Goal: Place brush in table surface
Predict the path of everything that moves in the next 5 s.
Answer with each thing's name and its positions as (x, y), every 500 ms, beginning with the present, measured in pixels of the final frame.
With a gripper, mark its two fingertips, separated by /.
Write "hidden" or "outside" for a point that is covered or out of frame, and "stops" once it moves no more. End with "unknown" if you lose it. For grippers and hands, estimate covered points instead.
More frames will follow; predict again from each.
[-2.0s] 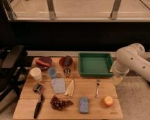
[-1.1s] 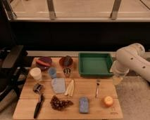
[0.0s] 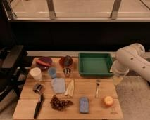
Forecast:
robot's right gripper: (115, 85)/(112, 71) (109, 80)/(106, 67) (93, 79)/(87, 66) (87, 80)/(78, 68) (83, 79)/(72, 68) (65, 80)/(52, 71) (64, 80)/(52, 71) (61, 83)/(47, 76) (52, 91)/(38, 87) (49, 92)/(36, 88) (48, 92)/(35, 89)

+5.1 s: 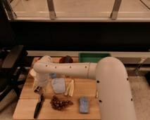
dish brush with black handle: (39, 101) (39, 101) (39, 101) (41, 98) (44, 91) (48, 85) (49, 83) (44, 86) (38, 91) (36, 96) (41, 98)
robot's right gripper: (48, 93)/(34, 90) (46, 96)/(32, 93) (46, 100)/(34, 98) (41, 99)/(39, 99) (43, 94)/(42, 94) (49, 85)/(48, 84) (51, 84)/(50, 83) (46, 88)/(45, 87) (41, 91)/(39, 90) (43, 98)/(33, 93) (48, 99)/(37, 93)

